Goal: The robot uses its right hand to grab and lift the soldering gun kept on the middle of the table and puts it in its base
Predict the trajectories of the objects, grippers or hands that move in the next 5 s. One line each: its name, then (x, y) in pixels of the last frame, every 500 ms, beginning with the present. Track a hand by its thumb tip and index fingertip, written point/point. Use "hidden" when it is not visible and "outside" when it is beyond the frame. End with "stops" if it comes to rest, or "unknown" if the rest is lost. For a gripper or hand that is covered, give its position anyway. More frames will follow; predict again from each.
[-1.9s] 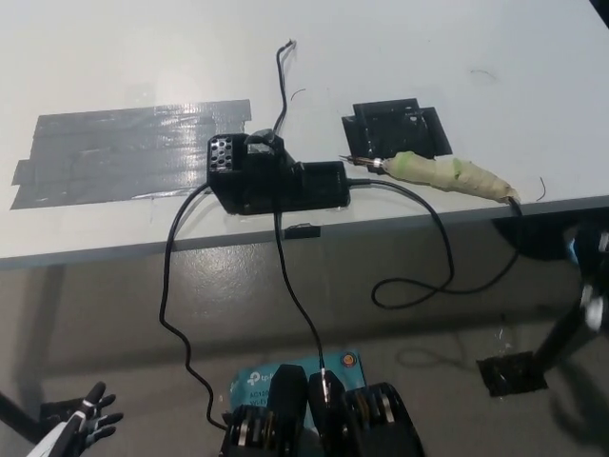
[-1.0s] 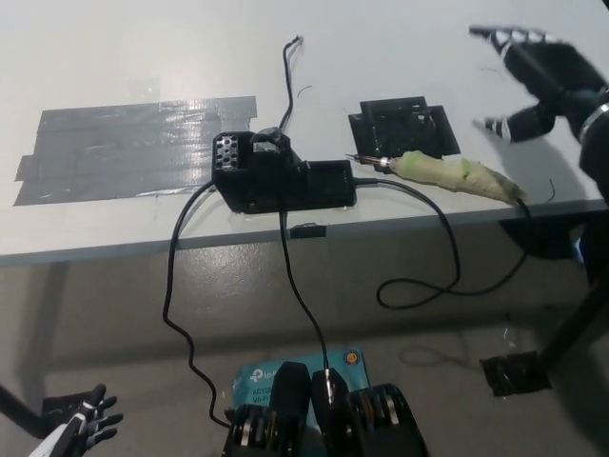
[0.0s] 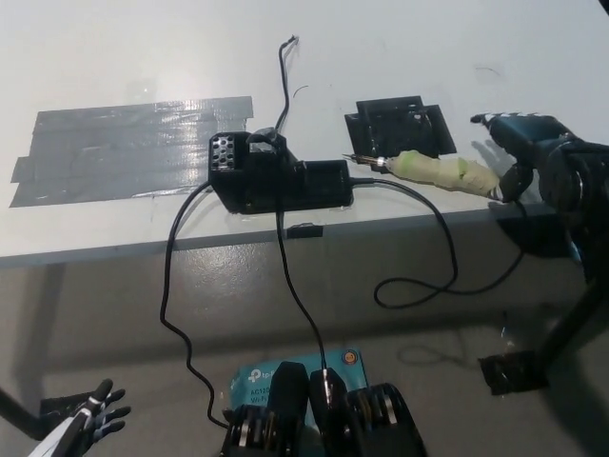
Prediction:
soldering iron with pale green taped handle: (442, 173) (443, 173) (443, 173) (439, 172) (440, 171) (443, 155) (437, 151) (431, 155) (429, 157) (430, 160) (430, 163)
right robot hand: (491, 195)/(471, 119) (460, 184)/(443, 108) (465, 190)/(449, 117) (465, 192)/(445, 130) (466, 191)/(454, 141) (473, 178)/(465, 139) (468, 175)/(462, 143) (464, 179)/(458, 145) (465, 184)/(457, 146) (465, 185)/(459, 152) (462, 187)/(460, 159)
left robot hand: (92, 455)/(109, 381) (94, 455)/(111, 381) (100, 455)/(117, 381) (112, 455)/(129, 378) (121, 455)/(138, 378) (135, 455)/(152, 380) (152, 455)/(167, 373) (161, 455)/(176, 370) (164, 455)/(180, 369) (167, 455)/(184, 366) (170, 454)/(188, 365)

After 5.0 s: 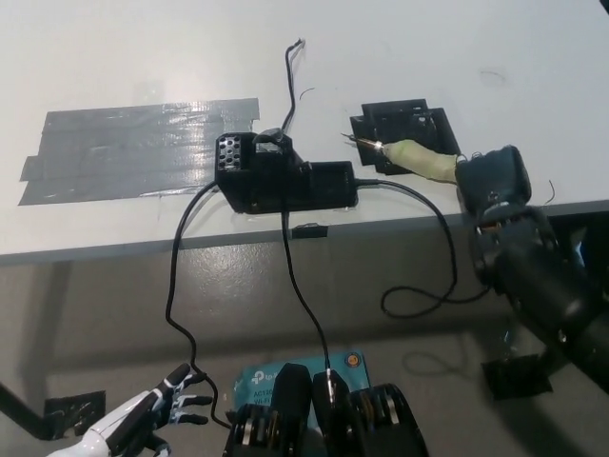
soldering iron with pale green taped handle: (430, 163) (442, 160) (445, 152) (441, 157) (432, 136) (424, 122) (417, 105) (418, 88) (398, 102) (384, 114) (380, 112)
right robot hand: (462, 187)/(460, 159) (479, 188)/(474, 157) (487, 177)/(486, 150) (487, 175)/(480, 152) (489, 152)/(479, 129) (484, 137)/(472, 114) (479, 116)/(465, 94) (486, 93)/(469, 72) (467, 102)/(449, 82) (455, 110)/(434, 92) (448, 104)/(429, 87)
left robot hand: (170, 454)/(188, 365) (168, 455)/(187, 368) (166, 455)/(184, 369) (163, 455)/(181, 371) (162, 455)/(179, 381) (160, 455)/(178, 388) stops

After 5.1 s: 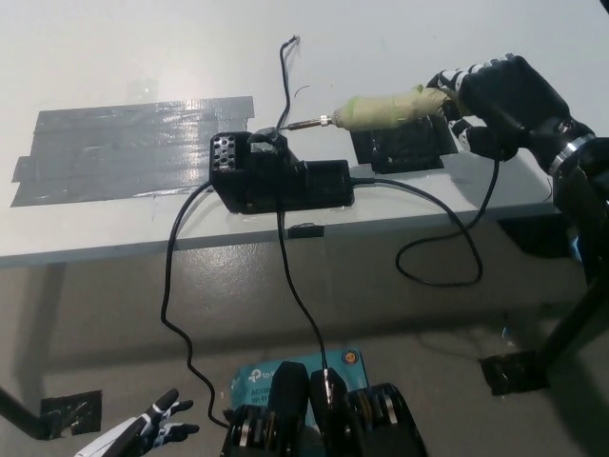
soldering iron with pale green taped handle: (379, 111) (375, 111) (364, 118) (360, 128) (340, 125) (322, 120) (316, 125) (319, 127) (329, 123) (325, 118) (307, 118)
right robot hand: (447, 103)/(428, 87) (443, 104)/(424, 87) (432, 109)/(414, 92) (428, 121)/(412, 101) (405, 115)/(387, 93) (386, 108)/(368, 86) (380, 115)/(362, 93) (384, 119)/(365, 97) (394, 114)/(375, 92) (388, 106)/(371, 84) (368, 103)/(350, 80)
left robot hand: (160, 455)/(177, 390) (163, 455)/(182, 389) (167, 455)/(187, 384) (170, 455)/(192, 383) (174, 455)/(200, 380) (176, 455)/(204, 376) (178, 455)/(207, 372) (179, 455)/(209, 371) (178, 455)/(210, 369) (176, 455)/(211, 366) (177, 455)/(212, 365)

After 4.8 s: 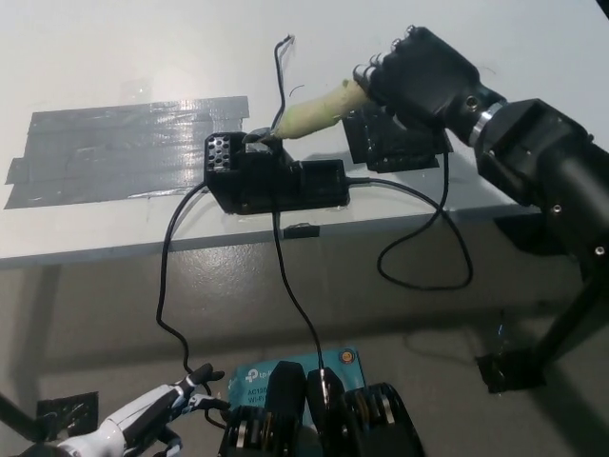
soldering iron with pale green taped handle: (311, 115) (300, 122) (296, 118) (300, 117) (319, 120) (326, 118) (324, 117) (317, 118) (322, 118) stops
right robot hand: (374, 100)/(356, 77) (360, 107)/(342, 85) (348, 112)/(310, 62) (340, 122)/(286, 54) (343, 145)/(285, 79) (410, 185)/(372, 85) (451, 209)/(424, 89) outside outside outside (570, 417)/(585, 354)
left robot hand: (176, 455)/(211, 366) (178, 454)/(214, 365) (178, 455)/(214, 366) (178, 455)/(212, 370) (177, 455)/(207, 379) (177, 455)/(202, 390) (176, 455)/(198, 399) (167, 455)/(187, 400) (141, 455)/(158, 388) (126, 455)/(143, 382) (109, 455)/(126, 383)

